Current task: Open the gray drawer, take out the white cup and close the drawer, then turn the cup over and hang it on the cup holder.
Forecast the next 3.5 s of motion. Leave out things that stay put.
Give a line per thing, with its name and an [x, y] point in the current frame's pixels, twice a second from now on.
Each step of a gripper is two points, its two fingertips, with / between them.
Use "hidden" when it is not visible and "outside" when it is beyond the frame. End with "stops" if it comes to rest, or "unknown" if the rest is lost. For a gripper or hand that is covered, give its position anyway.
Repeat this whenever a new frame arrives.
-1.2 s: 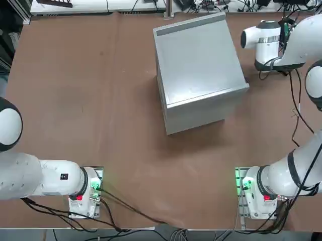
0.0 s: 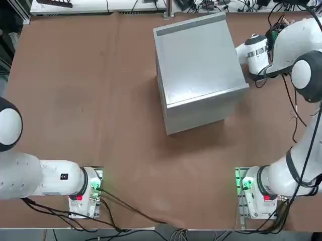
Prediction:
right gripper: [283, 44]/[294, 52] [281, 44]/[294, 52] [280, 43]/[294, 53] [280, 42]/[295, 50] [283, 33]/[300, 35] [287, 24]/[305, 21] stops

